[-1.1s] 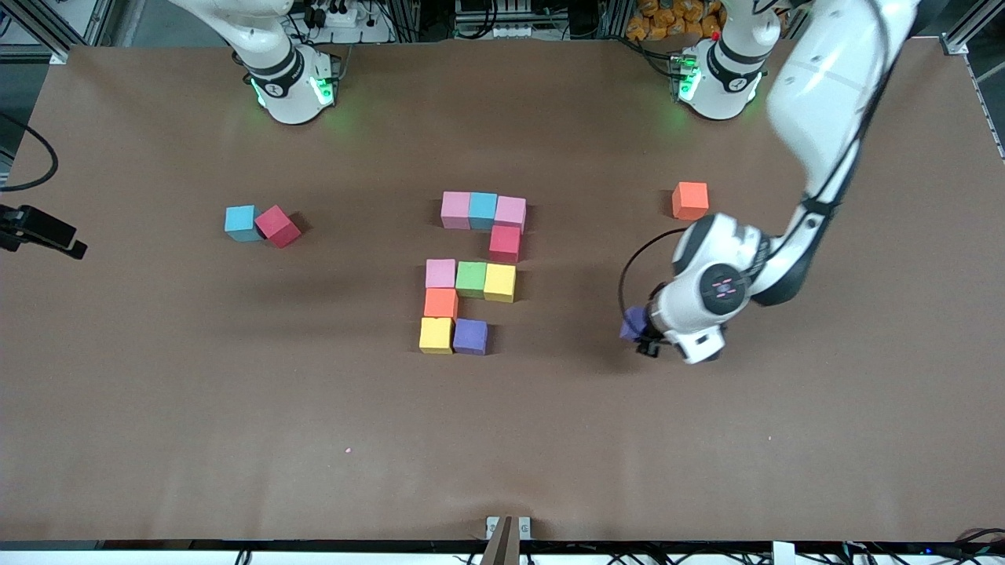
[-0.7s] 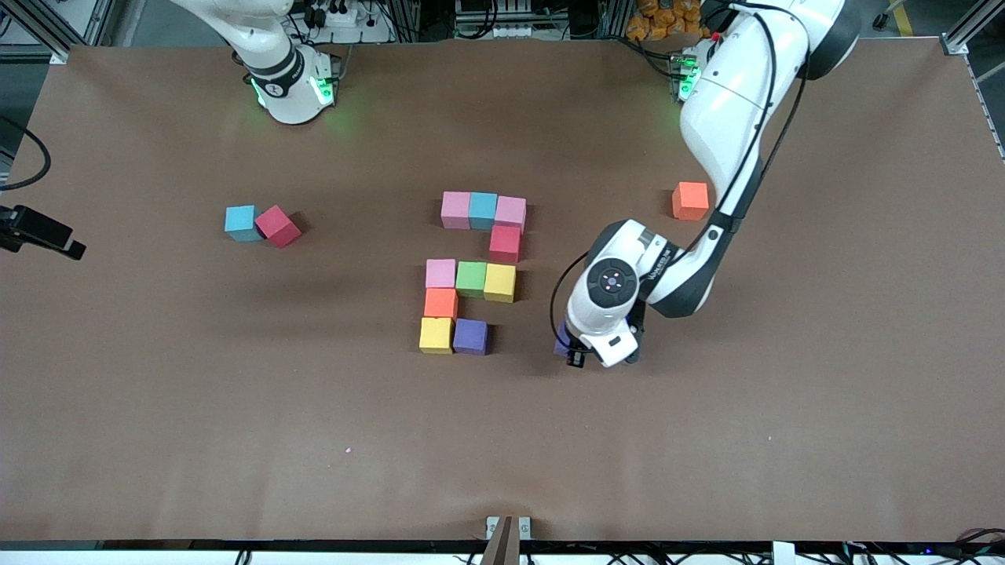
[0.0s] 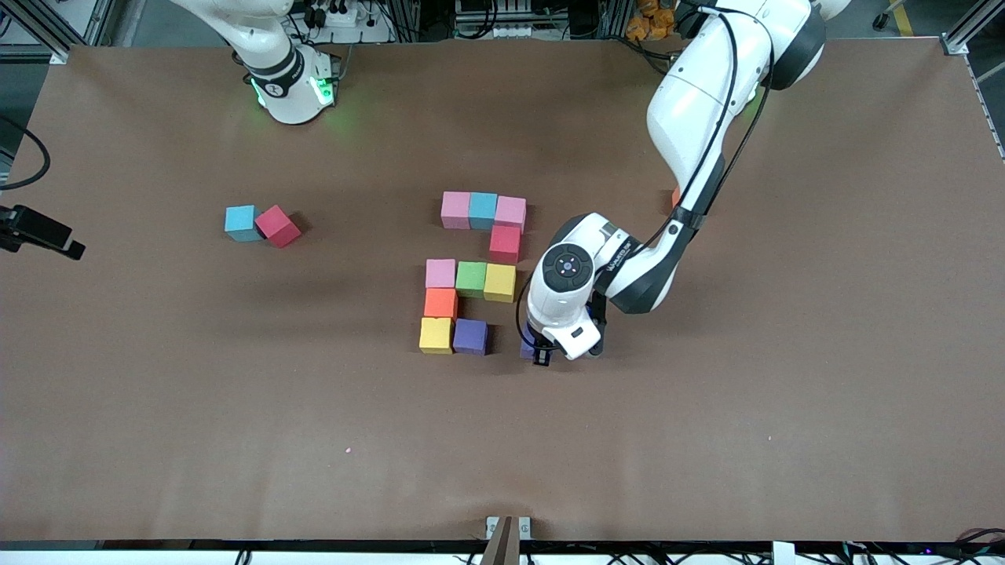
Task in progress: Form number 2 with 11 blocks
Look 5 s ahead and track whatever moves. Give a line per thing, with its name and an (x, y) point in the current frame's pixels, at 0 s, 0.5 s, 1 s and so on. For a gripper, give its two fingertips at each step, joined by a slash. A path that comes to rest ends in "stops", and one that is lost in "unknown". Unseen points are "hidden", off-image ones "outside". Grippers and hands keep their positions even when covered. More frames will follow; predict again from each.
purple block: (535, 342) (536, 344) (537, 351) (515, 340) (508, 340) stops
robot's left gripper: (538, 357)/(541, 332) (538, 360)/(538, 335) (541, 368)/(539, 342) (520, 355)/(518, 330) (510, 354)/(509, 330) (507, 351)/(506, 327) (506, 353)/(505, 327) (505, 362)/(503, 323) (485, 350)/(486, 310) (499, 345)/(499, 302) (594, 383)/(591, 334)
robot's right gripper: (23, 247)/(81, 254) (23, 247)/(80, 254) (23, 247)/(80, 254) (23, 247)/(80, 254) (23, 247)/(80, 254) (23, 247)/(80, 254) (22, 247)/(80, 254) (9, 246)/(68, 253) (8, 246)/(67, 253) outside/(57, 253) outside/(57, 252)

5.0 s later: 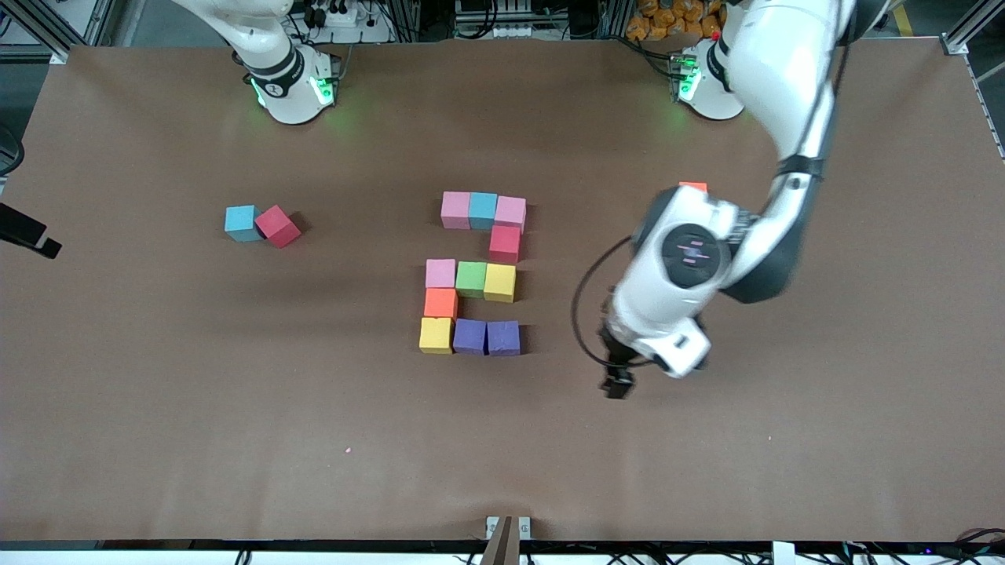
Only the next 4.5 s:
robot's left gripper: (606, 387)/(603, 337) (719, 409)/(729, 358) (762, 382)/(790, 338) (769, 307)/(802, 264) (774, 214)/(806, 173) (774, 211)/(821, 183) (805, 211)/(866, 198) (818, 196)/(883, 190) (817, 198)/(883, 193) (824, 203)/(891, 197)
robot's right gripper: outside/(57, 253) outside/(53, 256) outside/(53, 251) (15, 242)/(76, 247) (36, 246)/(104, 249) (28, 249)/(95, 253) (35, 254)/(103, 256) (39, 254)/(105, 256) (35, 254)/(101, 257) (32, 255)/(97, 259)

